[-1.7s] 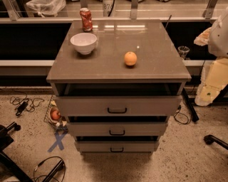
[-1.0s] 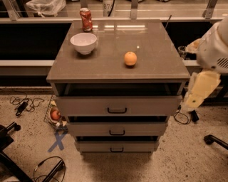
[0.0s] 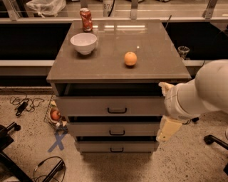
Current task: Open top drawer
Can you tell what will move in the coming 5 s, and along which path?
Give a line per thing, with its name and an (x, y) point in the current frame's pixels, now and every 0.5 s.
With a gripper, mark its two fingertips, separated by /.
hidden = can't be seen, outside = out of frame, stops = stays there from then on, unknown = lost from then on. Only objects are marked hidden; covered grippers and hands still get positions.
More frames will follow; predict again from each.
white robot gripper with yellow fingers: (159, 84)/(160, 140) (158, 81)/(157, 137) (153, 87)/(151, 139) (147, 94)/(146, 141) (147, 97)/(147, 141) (148, 98)/(149, 139) (150, 98)/(150, 138) (149, 100)/(149, 135) (154, 100)/(154, 126) (163, 99)/(163, 118) (171, 97)/(171, 109)

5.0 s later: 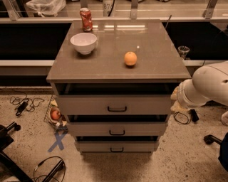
white robot gripper with yellow fingers: (171, 97)/(171, 109) (169, 85)/(172, 122) (167, 82)/(171, 128) (164, 85)/(171, 132) (158, 88)/(168, 133) (153, 88)/(163, 130) (150, 89)/(159, 127) (149, 92)/(156, 122) (149, 95)/(153, 116) (150, 97)/(152, 112) (151, 100)/(153, 112)

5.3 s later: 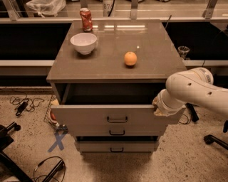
grey top drawer: (118, 105) (118, 105) (118, 105) (118, 107) (118, 108) (118, 110) (118, 113) (118, 114) (118, 116) stops
white robot gripper with yellow fingers: (153, 103)/(155, 113) (153, 103)/(155, 113) (153, 103)/(155, 114) (154, 108)/(156, 118) (154, 109)/(156, 119) (155, 113)/(158, 124) (157, 121)/(160, 131) (157, 122)/(160, 133) (158, 127)/(161, 137) (157, 127)/(165, 143) (153, 118)/(174, 153)

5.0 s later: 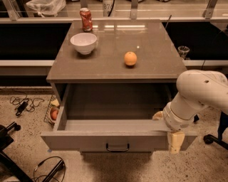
grey top drawer: (118, 117) (118, 117) (118, 117) (118, 117) (118, 117) (118, 117) (118, 117) (118, 118) (118, 121) (118, 123) (118, 125)
white robot gripper with yellow fingers: (153, 118)/(174, 153) (154, 110)/(179, 153) (159, 96)/(186, 144) (166, 95)/(181, 122) (167, 99)/(175, 113) (165, 106)/(169, 112) (159, 113)/(161, 116) (158, 123)/(160, 127) (161, 132)/(164, 135) (162, 137)/(164, 141) (162, 138)/(165, 145)

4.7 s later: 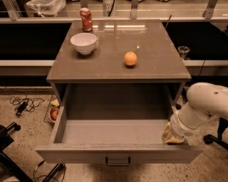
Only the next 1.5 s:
grey top drawer: (118, 124) (118, 126) (118, 128) (118, 130)
white robot gripper with yellow fingers: (162, 139)/(165, 143) (162, 138)/(166, 147) (161, 137)/(167, 151) (161, 136)/(167, 153)

